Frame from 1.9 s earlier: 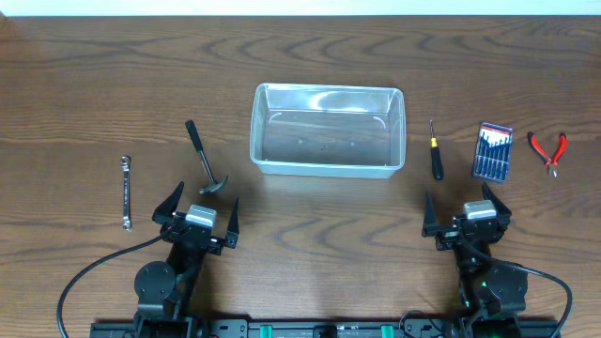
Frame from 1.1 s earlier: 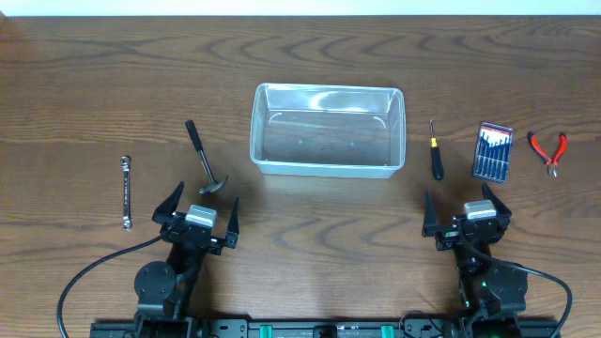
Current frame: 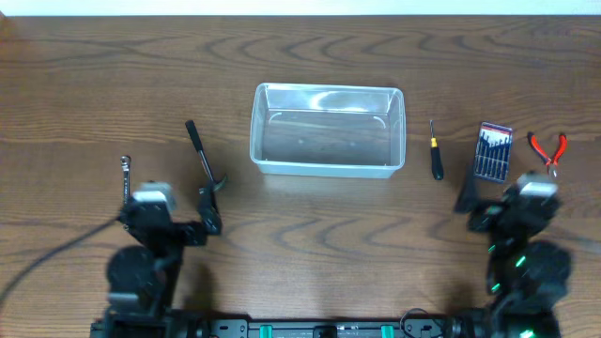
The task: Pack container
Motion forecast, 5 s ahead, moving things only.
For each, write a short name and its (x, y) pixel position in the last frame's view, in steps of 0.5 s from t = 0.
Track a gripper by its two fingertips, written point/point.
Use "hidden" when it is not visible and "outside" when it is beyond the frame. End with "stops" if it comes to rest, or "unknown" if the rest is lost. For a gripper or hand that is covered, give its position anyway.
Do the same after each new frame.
black and yellow screwdriver: (436, 153) (436, 153) (436, 153) (436, 153) (436, 153) (436, 153) (436, 153) (436, 153) (436, 153) (437, 153) (427, 134)
robot's left gripper: (154, 181)/(208, 181) (151, 156)/(206, 153) (166, 158)/(218, 157) (166, 165)/(218, 163) (161, 171)/(213, 169) stops
robot's right gripper: (473, 165)/(531, 169) (500, 118)/(557, 124) (456, 138)/(503, 137) (434, 139)/(478, 134) (421, 144)/(463, 137) (417, 155)/(457, 148) (419, 159)/(459, 155) (424, 162)/(455, 159) (435, 162)/(443, 161) (437, 161)/(442, 161) (442, 139)/(447, 138)

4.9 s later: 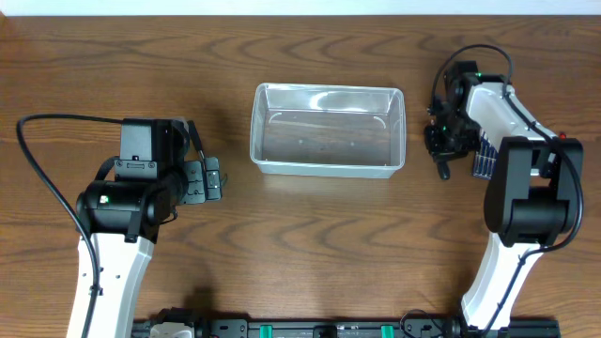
black and yellow screwdriver: (438, 152) (383, 60) (321, 150) (325, 166) stops
robot's right gripper: (440, 157)/(445, 157) (385, 81)/(389, 77) (333, 159)/(333, 154) (333, 177)/(333, 152) (346, 91)/(377, 51) (503, 109)/(552, 125) (479, 149)/(521, 165) (473, 145)/(515, 157) (468, 147)/(508, 159) (472, 149)/(500, 156) (472, 151)/(500, 159)

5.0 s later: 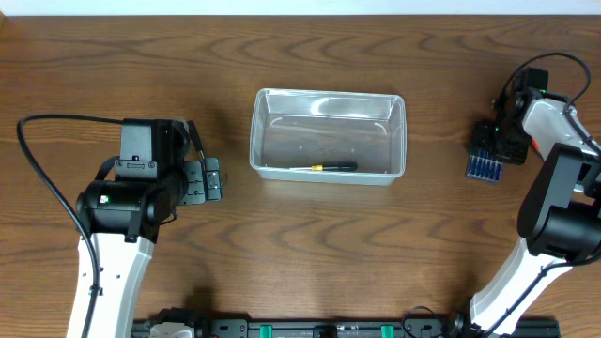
blue precision screwdriver set: (486, 152) (414, 104) (361, 95) (356, 121) (352, 142) stops
robot's right gripper: (472, 151)/(500, 159) (419, 64)/(452, 49) (343, 147)/(350, 120) (349, 156)/(355, 131) (349, 157)/(356, 130) (351, 160)/(359, 131) (461, 43)/(516, 19) (518, 125)/(562, 122) (522, 139)/(564, 132) (520, 162)/(559, 159) (518, 153)/(559, 147)

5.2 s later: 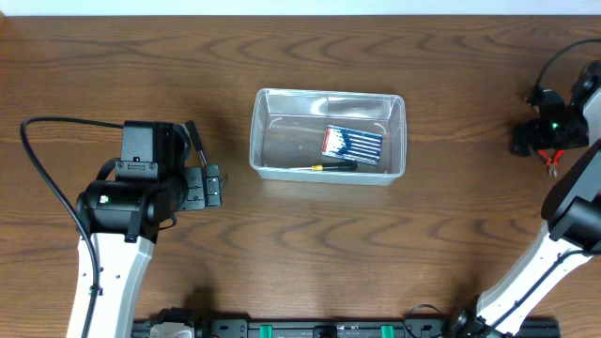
red-handled pliers: (548, 153) (548, 155) (545, 157) (541, 158) (533, 154) (457, 119) (354, 95) (349, 148) stops
robot's left gripper: (160, 183)/(212, 182) (160, 183)/(212, 182) (160, 184)/(212, 182) (160, 184)/(212, 182) (160, 184)/(212, 182) (160, 184)/(212, 182) (160, 183)/(212, 182) (160, 183)/(212, 182) (160, 184)/(212, 182) (141, 157)/(194, 138) (171, 171)/(213, 153)
robot's right gripper: (513, 152)/(552, 146) (513, 159)/(545, 154) (524, 160)/(539, 158) (528, 159)/(534, 158) (528, 157)/(529, 157) (478, 92)/(479, 92) (350, 112)/(351, 111) (352, 157)/(353, 150) (357, 154)/(359, 141) (424, 31)/outside (476, 65)/(522, 60)

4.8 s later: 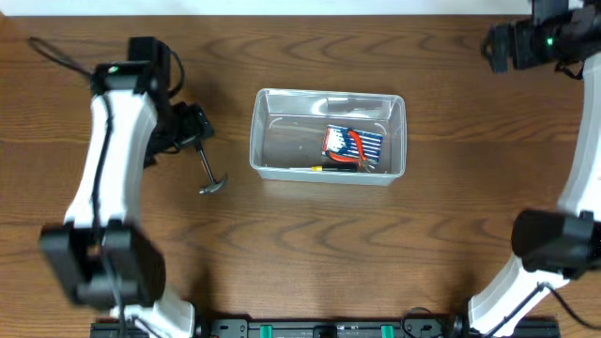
robot's left gripper: (158, 159)/(202, 139) (189, 176)/(230, 163) (199, 172)/(239, 162) (199, 177)/(239, 167) (199, 177)/(237, 164) (195, 180)/(233, 165) (196, 181)/(230, 167) (201, 181)/(225, 172) (208, 180)/(220, 175) (210, 179)/(217, 176) (213, 178)/(214, 178)
robot's right gripper: (482, 51)/(533, 40) (473, 67)/(519, 62) (473, 71)/(518, 67) (473, 76)/(518, 73) stops

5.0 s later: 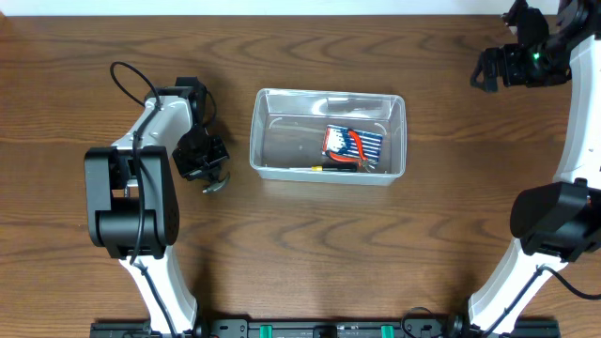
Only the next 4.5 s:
small black-handled hammer: (206, 157) (199, 150) (198, 83) (324, 98) (335, 137) (331, 161) (329, 168) stops
robot's left gripper: (213, 178)/(214, 178) (205, 170)/(205, 170) (207, 121)/(208, 121) (302, 115)/(302, 116) (307, 152)/(307, 152) (298, 150)/(300, 160) (269, 119)/(283, 147) (93, 133)/(147, 144) (84, 180)/(132, 178) (111, 198)/(153, 195)

